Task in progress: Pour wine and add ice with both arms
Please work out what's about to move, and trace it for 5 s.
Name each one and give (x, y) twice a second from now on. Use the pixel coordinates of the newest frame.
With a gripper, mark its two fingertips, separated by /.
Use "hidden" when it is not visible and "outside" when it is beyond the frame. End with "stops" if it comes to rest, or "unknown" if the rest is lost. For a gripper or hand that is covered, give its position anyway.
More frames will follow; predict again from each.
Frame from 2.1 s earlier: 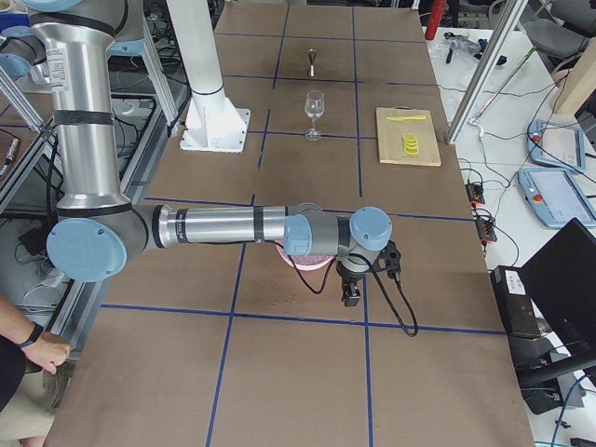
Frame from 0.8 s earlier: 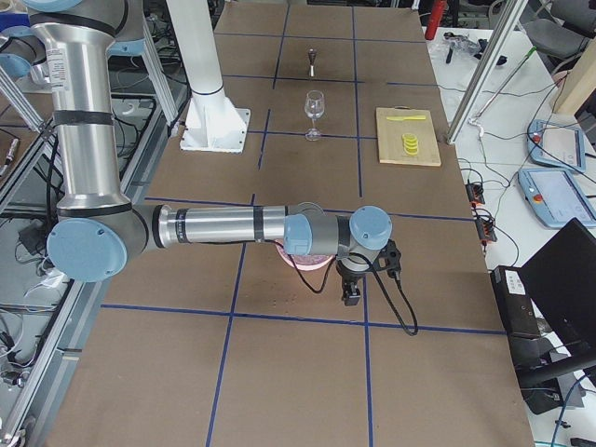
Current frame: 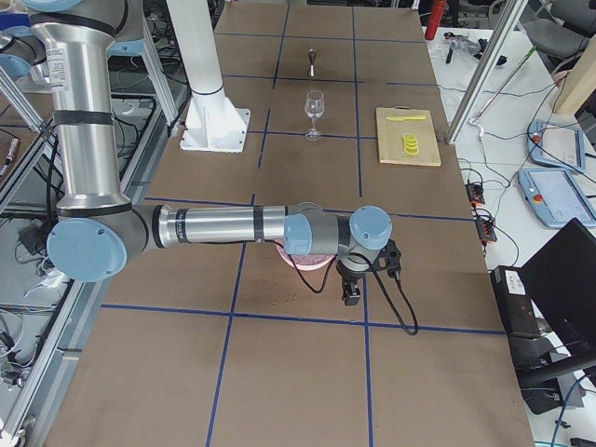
robot's left gripper: outside/(337, 2) (346, 8)/(336, 12) (339, 26)/(328, 31) (321, 34)/(313, 40) (314, 37)/(308, 44) (308, 44)/(303, 51) (302, 52)/(296, 59) (302, 59)/(297, 67) (305, 59)/(301, 68) stops
robot's right gripper: (340, 266)/(345, 297) (340, 264)/(346, 295) (340, 263)/(346, 294) (341, 262)/(346, 293) (342, 259)/(348, 289) (343, 254)/(350, 285) stops

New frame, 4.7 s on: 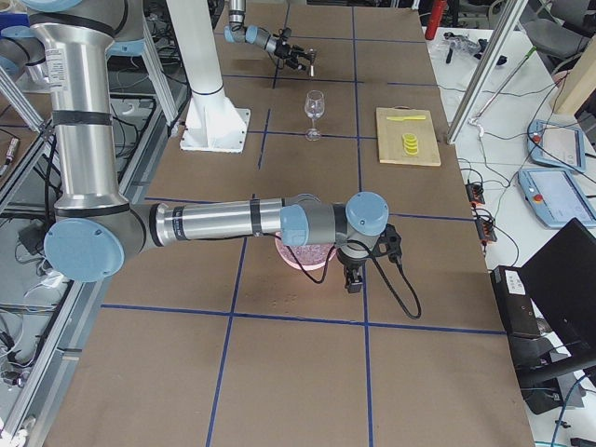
steel jigger: (312, 62) (312, 62) (312, 62) (312, 62) (314, 61) (317, 59) (319, 59) (320, 62) (322, 66) (322, 73) (319, 76)
robot's left gripper: (306, 61)/(302, 71) (310, 60)/(307, 70) (312, 63)/(309, 72) (313, 66)/(311, 70) (315, 65)/(314, 67) (319, 63)/(318, 66) (322, 63)/(321, 65) (323, 67)/(322, 70) (322, 74)/(320, 78) (325, 78)/(322, 82) (323, 84)/(320, 88)

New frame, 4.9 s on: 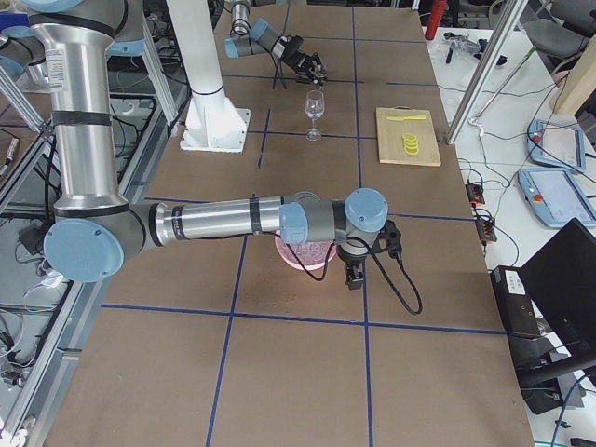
steel jigger: (319, 76) (319, 77) (319, 78) (319, 79) (319, 80) (320, 80) (321, 79) (322, 79) (327, 74) (329, 66) (326, 58)
robot's left gripper: (324, 83)/(321, 87) (321, 86)/(317, 90) (324, 84)/(320, 88) (324, 85)/(320, 88) (324, 85)/(320, 88) (325, 85)/(321, 87) (325, 85)/(322, 86) (325, 84)/(322, 85) (332, 78)/(328, 81) (334, 72)/(330, 76) (329, 65)/(325, 68)

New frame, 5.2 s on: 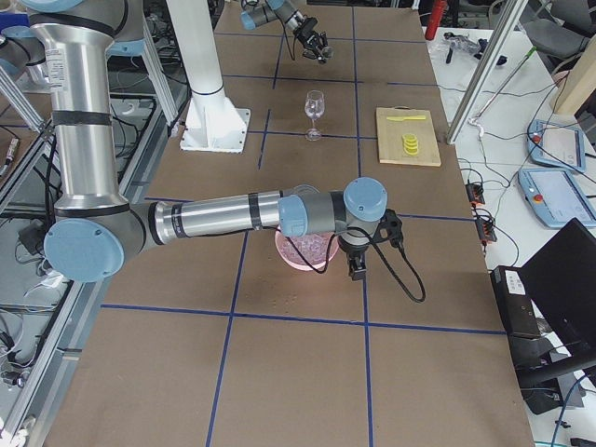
steel jigger: (324, 55) (325, 48) (327, 41) (323, 44) (318, 50) (313, 56) (312, 58) stops
robot's left gripper: (326, 62)/(323, 65) (326, 51)/(324, 54) (327, 45)/(326, 48) (320, 51)/(319, 53) (314, 57)/(313, 59) (312, 60)/(311, 62) (314, 59)/(313, 61) (313, 62)/(312, 65) stops

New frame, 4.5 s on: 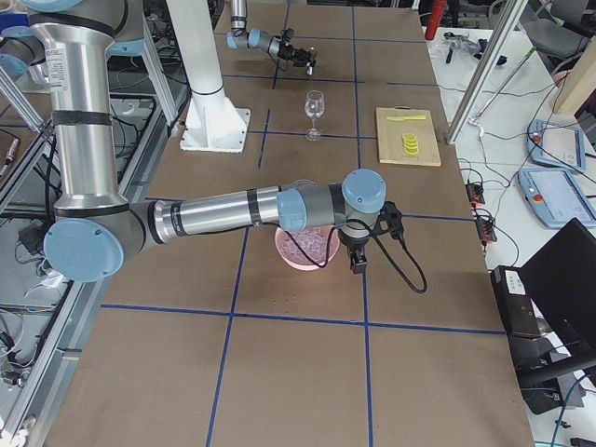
robot's left gripper: (312, 65)/(311, 68) (311, 66)/(311, 68) (311, 67)/(310, 70) (309, 65)/(305, 74) (306, 62)/(300, 72) (302, 54)/(293, 64) (304, 45)/(293, 54) (317, 34)/(306, 42) (327, 31)/(317, 39) stops
robot's right gripper: (344, 237)/(353, 267) (344, 237)/(353, 267) (344, 237)/(353, 267) (344, 236)/(353, 266) (343, 236)/(352, 266) (339, 235)/(347, 265) (325, 221)/(329, 249) (311, 219)/(309, 244) (310, 227)/(304, 250) (309, 235)/(304, 255) (306, 240)/(305, 247)

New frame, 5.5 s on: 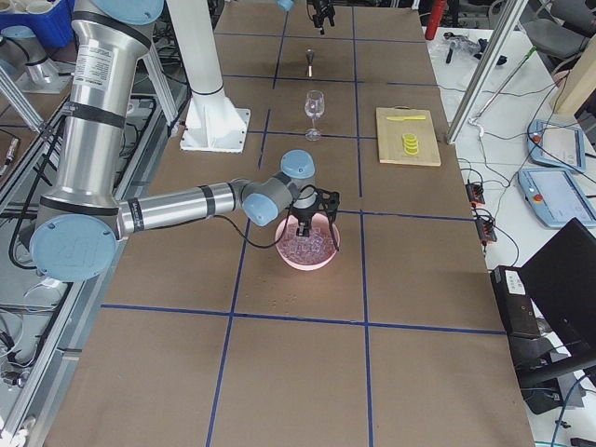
clear ice cube: (303, 235) (314, 192) (314, 146) (315, 100) (311, 93) (313, 97) (315, 102) (315, 106) (315, 110) stops
robot's left gripper: (328, 29)/(318, 37) (327, 29)/(319, 37) (327, 29)/(319, 37) (327, 29)/(319, 36) (327, 29)/(320, 36) (327, 28)/(319, 36) (327, 29)/(319, 36) (324, 31)/(317, 37) (344, 20)/(337, 28) (357, 3)/(349, 12) (343, 7)/(337, 15)
robot's right gripper: (310, 214)/(309, 221) (332, 154)/(330, 160) (325, 107)/(323, 112) (319, 93)/(316, 99) (316, 89)/(313, 95) (318, 84)/(312, 96) (331, 88)/(320, 108) (338, 124)/(330, 146) (351, 189)/(350, 214) (359, 242)/(364, 272) (354, 263)/(361, 294)

